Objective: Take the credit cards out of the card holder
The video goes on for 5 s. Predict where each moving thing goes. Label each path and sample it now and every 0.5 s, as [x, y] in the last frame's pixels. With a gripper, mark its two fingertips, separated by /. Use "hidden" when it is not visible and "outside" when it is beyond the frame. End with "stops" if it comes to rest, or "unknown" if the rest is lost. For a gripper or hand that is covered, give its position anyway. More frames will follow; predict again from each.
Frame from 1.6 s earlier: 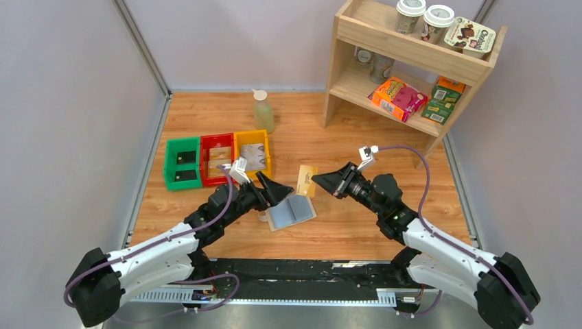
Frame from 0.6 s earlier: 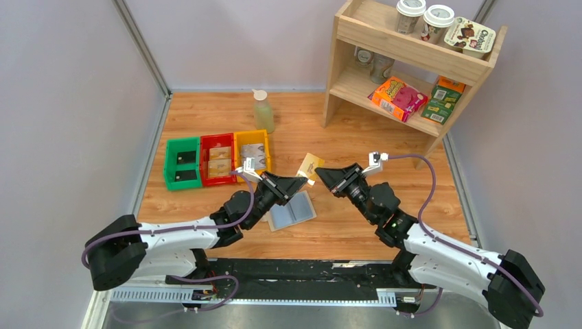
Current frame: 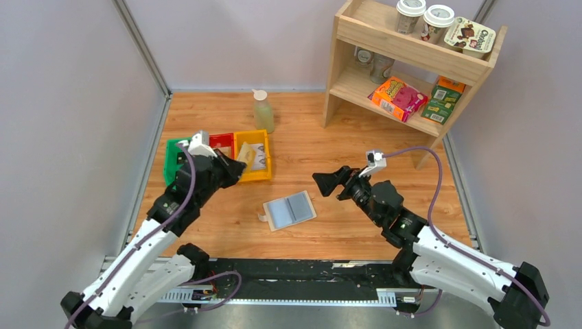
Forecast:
gold credit card: [246, 157] [235, 160] [223, 162] [218, 164] stops
robot's left gripper: [245, 164]/[245, 164] [212, 167]/[212, 167] [212, 155]/[212, 155] [214, 162]/[216, 161] [205, 148]/[223, 146] [254, 196]/[271, 196] [266, 218]/[276, 217] [273, 217]/[275, 217] stops
robot's right gripper: [314, 175]/[334, 173] [321, 180]/[341, 181] [319, 176]/[340, 173] [320, 179]/[340, 174] [318, 183]/[338, 178] [303, 197]/[318, 192] [301, 208]/[312, 204] [301, 209]/[311, 206] [293, 214]/[300, 211] [300, 204]/[316, 199] [301, 208]/[315, 203]

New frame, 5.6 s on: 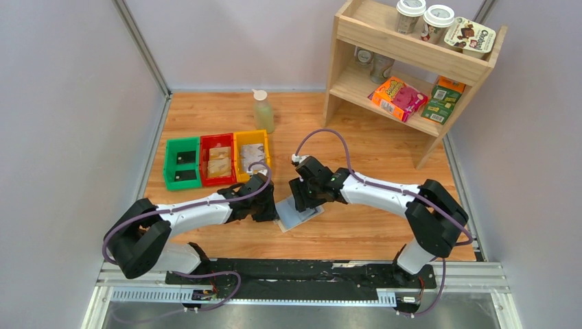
robot's left gripper: [276, 218]/[278, 217] [277, 218]/[278, 218] [277, 218]/[278, 218] [263, 211]/[275, 208] [287, 207]/[296, 204] [290, 202]/[297, 199] [294, 205]/[299, 203] [290, 211]/[295, 208] [284, 212]/[290, 208] [289, 210]/[292, 209] [292, 207]/[292, 207]
robot's right gripper: [297, 208]/[310, 203] [292, 210]/[307, 203] [287, 208]/[306, 199] [306, 197]/[315, 194] [310, 202]/[317, 200] [309, 204]/[316, 203] [308, 201]/[310, 201] [305, 207]/[307, 207] stops

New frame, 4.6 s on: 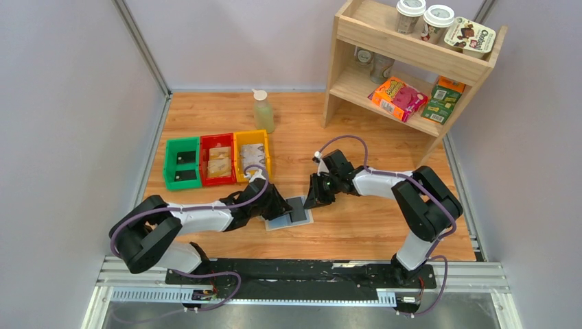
black credit card: [296, 209] [296, 207] [292, 208] [288, 209] [284, 204] [279, 196] [285, 192] [294, 190] [301, 190] [310, 185] [310, 181]
robot's left gripper: [290, 210]/[292, 208] [293, 205]/[293, 205] [294, 205]/[295, 204] [286, 207]/[286, 207] [274, 207]/[274, 207] [271, 199]/[271, 199] [281, 199]/[281, 199] [291, 195]/[291, 195] [292, 189]/[298, 199] [263, 181]/[285, 186] [284, 185]/[299, 184]
robot's right gripper: [304, 207]/[306, 207] [304, 206]/[306, 207] [304, 206]/[306, 207] [303, 206]/[305, 207] [303, 206]/[305, 207] [302, 198]/[313, 199] [304, 176]/[319, 182] [300, 179]/[310, 187] [299, 184]/[299, 184] [315, 180]/[315, 180] [316, 174]/[316, 174]

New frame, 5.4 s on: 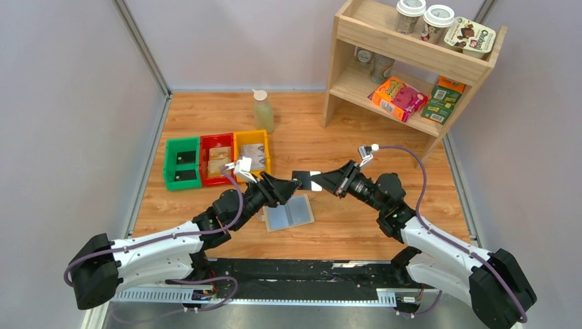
black credit card: [306, 181] [295, 181] [242, 168] [192, 163] [184, 168] [185, 171] stops
robot's left gripper: [290, 182]/[300, 181] [294, 179]/[294, 179] [244, 164]/[244, 164] [177, 162]/[177, 162] [181, 161]/[181, 161] [176, 164]/[183, 160] [170, 156]/[188, 149] [244, 187]/[261, 185] [258, 209]/[272, 208] [263, 219]/[269, 218] [266, 220]/[270, 219]
robot's right gripper: [312, 176]/[312, 176] [308, 177]/[310, 179] [312, 177]/[326, 177] [314, 183]/[331, 179] [315, 186]/[332, 181] [314, 186]/[332, 181] [317, 187]/[335, 183] [302, 200]/[314, 198] [301, 212]/[311, 210] [300, 213]/[311, 210] [300, 209]/[311, 205]

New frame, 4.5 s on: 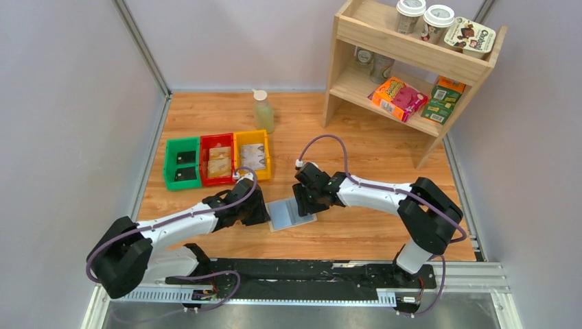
robot's left gripper: [264, 219]/[269, 218] [266, 220]/[270, 220] [268, 220]/[271, 220] [269, 220]/[272, 220] [270, 220]/[273, 220] [272, 220]/[275, 220] [267, 217]/[274, 216] [287, 206]/[289, 206] [285, 215]/[285, 215] stops
robot's right gripper: [300, 213]/[312, 210] [301, 209]/[312, 205] [300, 212]/[309, 209] [303, 210]/[314, 207] [302, 212]/[309, 210] [282, 214]/[288, 211] [282, 214]/[292, 210] [297, 206]/[305, 204] [297, 206]/[304, 206] [295, 208]/[301, 208] [298, 208]/[298, 208]

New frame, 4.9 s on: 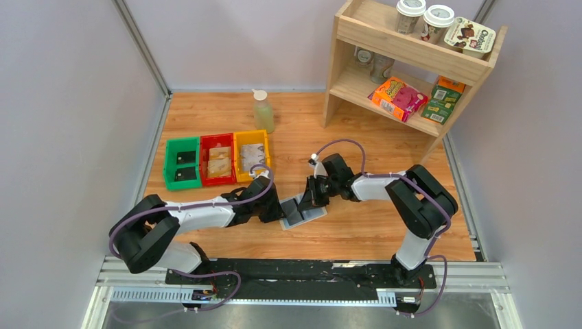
black credit card: [293, 212] [296, 210] [297, 210] [299, 208] [307, 201] [315, 194] hidden hidden hidden [184, 162] [180, 159]
robot's left gripper: [286, 216]/[286, 216] [286, 216]/[286, 216] [287, 216]/[287, 216] [287, 216]/[287, 216] [285, 205]/[290, 206] [299, 189]/[314, 209] [317, 196]/[322, 206] [321, 194]/[321, 194] [280, 170]/[280, 170] [202, 161]/[202, 161] [178, 162]/[178, 162]
robot's right gripper: [298, 208]/[298, 208] [301, 206]/[301, 206] [302, 205]/[304, 205] [305, 204]/[305, 204] [318, 195]/[318, 195] [323, 188]/[323, 188] [326, 189]/[326, 189] [327, 185]/[333, 190] [328, 181]/[345, 184] [329, 187]/[345, 188] [326, 190]/[343, 188]

